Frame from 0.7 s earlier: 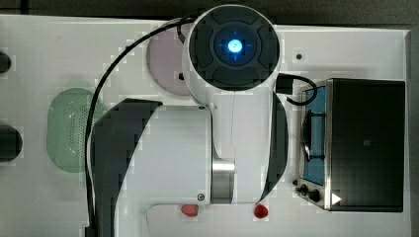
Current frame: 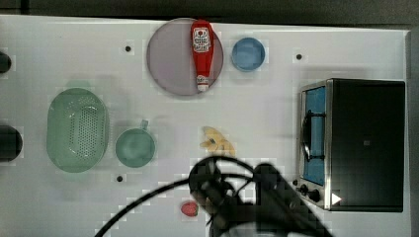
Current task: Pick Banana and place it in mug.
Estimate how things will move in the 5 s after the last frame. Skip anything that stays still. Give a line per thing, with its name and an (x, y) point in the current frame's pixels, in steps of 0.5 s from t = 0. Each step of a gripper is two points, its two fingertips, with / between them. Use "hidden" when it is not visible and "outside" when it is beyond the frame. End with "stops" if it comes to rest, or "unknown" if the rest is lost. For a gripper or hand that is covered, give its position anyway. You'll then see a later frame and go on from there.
yellow peeled banana: (217, 142) hidden hidden hidden (217, 142) (217, 133) (217, 123) (215, 118) hidden (110, 148) hidden
gripper: (251, 207)/(215, 165) (244, 166)/(216, 142) (233, 159)/(204, 148) (234, 151)/(208, 147) (231, 151)/(211, 149) (227, 144)/(215, 143) (235, 146)/(219, 145) (204, 139)/(185, 136) (128, 180)/(113, 177) (109, 164)/(96, 160) (140, 158)/(126, 150)

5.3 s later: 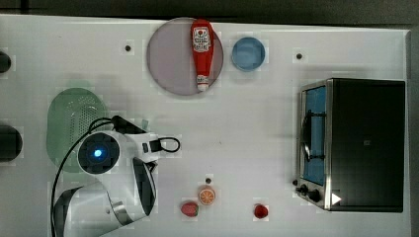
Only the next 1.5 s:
gripper: (146, 162)/(124, 148) (151, 158)/(125, 140) (198, 136)/(168, 103) (252, 156)/(226, 115)

